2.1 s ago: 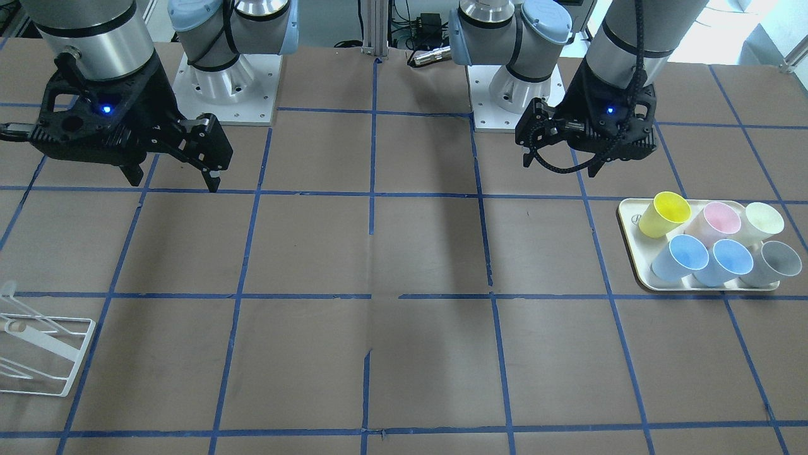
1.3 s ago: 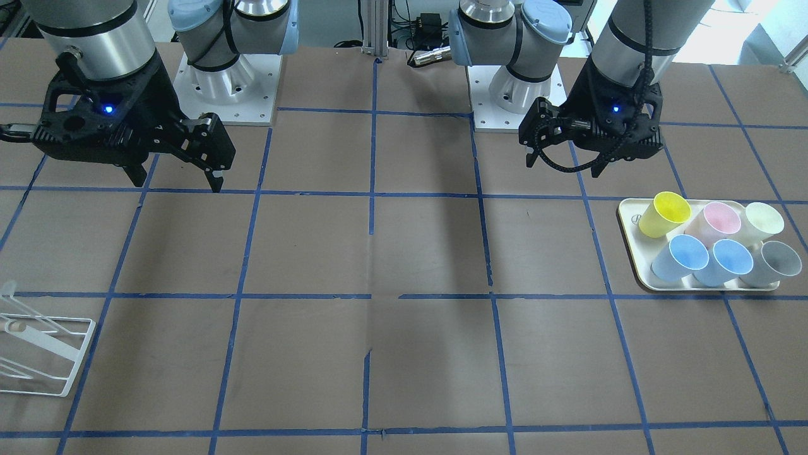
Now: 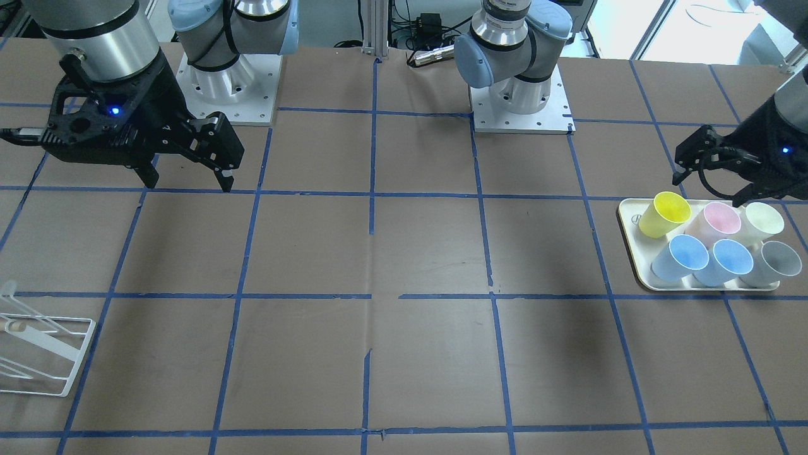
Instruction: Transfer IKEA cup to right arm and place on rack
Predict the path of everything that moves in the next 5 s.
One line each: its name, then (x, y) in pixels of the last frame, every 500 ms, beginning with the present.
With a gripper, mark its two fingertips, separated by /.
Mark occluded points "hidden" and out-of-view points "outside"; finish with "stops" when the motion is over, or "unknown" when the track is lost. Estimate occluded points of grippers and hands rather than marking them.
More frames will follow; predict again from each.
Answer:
light blue cup: (679, 258) (679, 258) (679, 258) (679, 258) (679, 258) (679, 258) (678, 258) (676, 254) (660, 249) (596, 235) (505, 215)
robot's left gripper: (731, 203)/(675, 183) (754, 230)/(703, 203) (756, 256)/(711, 225) (752, 275)/(711, 243) (737, 282)/(699, 251) (725, 284)/(694, 256) (712, 280)/(692, 262) (698, 268)/(697, 267) (690, 263)/(689, 262) (622, 254)/(622, 252) (531, 242)/(530, 241)

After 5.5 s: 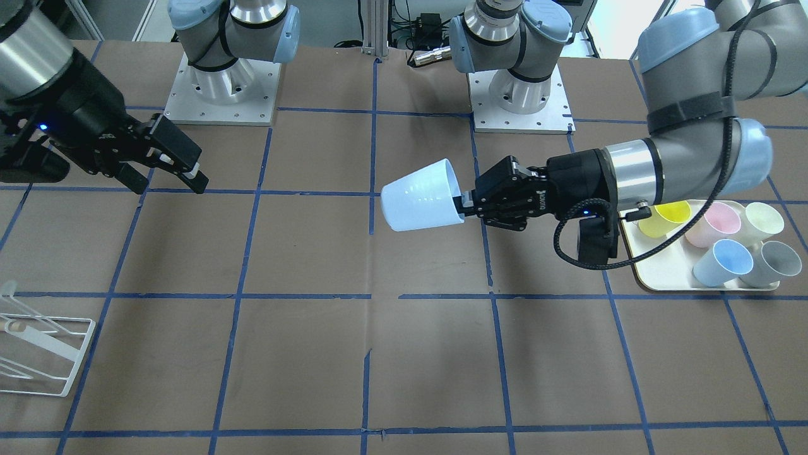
light blue cup: (422, 197) (373, 167) (325, 138) (285, 114) (278, 112) (270, 112) stops
robot's left gripper: (441, 211)/(441, 210) (376, 181)/(375, 180) (332, 150)/(332, 148) (305, 136)/(305, 134) (298, 133)/(298, 132) (289, 130)/(289, 129) (289, 137)/(289, 136) stops
robot's right gripper: (203, 186)/(149, 187) (206, 152)/(180, 168) (221, 132)/(207, 164) (247, 102)/(237, 140) (254, 93)/(245, 131) (255, 97)/(250, 124) (252, 95)/(251, 123) (247, 96)/(250, 128) (253, 109)/(256, 134) stops

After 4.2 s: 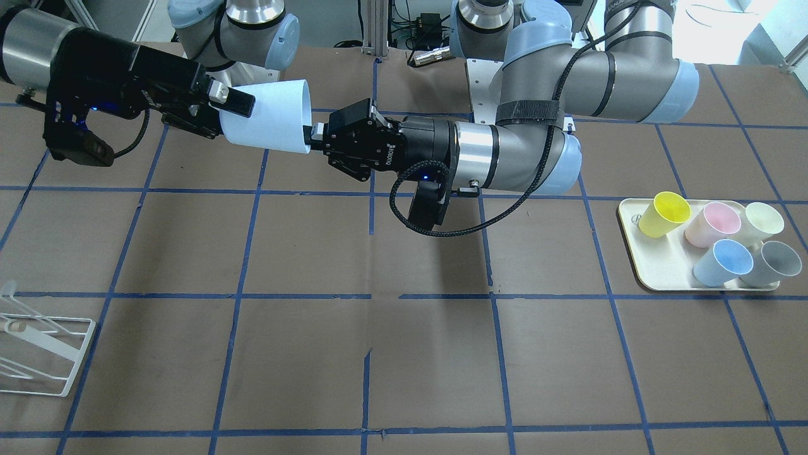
light blue cup: (266, 116) (266, 116) (266, 116) (266, 115) (246, 126) (193, 157) (139, 187) (89, 218) (40, 249) (8, 272) (12, 282)
robot's left gripper: (287, 137)/(287, 135) (287, 137)/(287, 135) (287, 136)/(287, 134) (287, 137)/(285, 128) (307, 149)/(299, 114) (366, 179)/(347, 150) (477, 219)/(437, 205) (566, 206)/(514, 203) (600, 187)/(543, 189) (564, 181)/(507, 181) (562, 180)/(504, 179)
robot's right gripper: (254, 109)/(257, 134) (256, 108)/(259, 132) (258, 110)/(260, 130) (258, 109)/(260, 129) (254, 107)/(255, 128) (235, 132)/(219, 146) (154, 182)/(118, 182) (75, 216)/(29, 207) (5, 254)/outside outside outside

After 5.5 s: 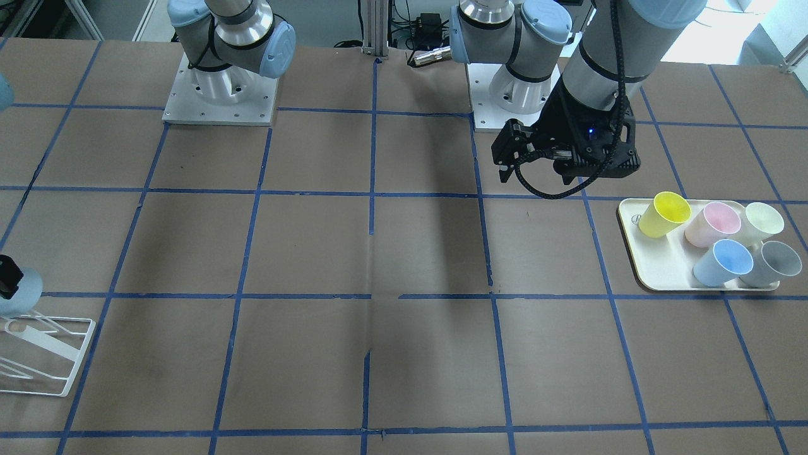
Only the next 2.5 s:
light blue cup: (16, 291) (21, 296) (25, 301) stops
robot's left gripper: (561, 181)/(504, 180) (561, 182)/(504, 180) (571, 182)/(514, 181) (580, 180)/(522, 179) stops
robot's right gripper: (9, 293)/outside (17, 297)/outside (9, 303)/outside outside (25, 181)/outside (157, 145)/(87, 141)

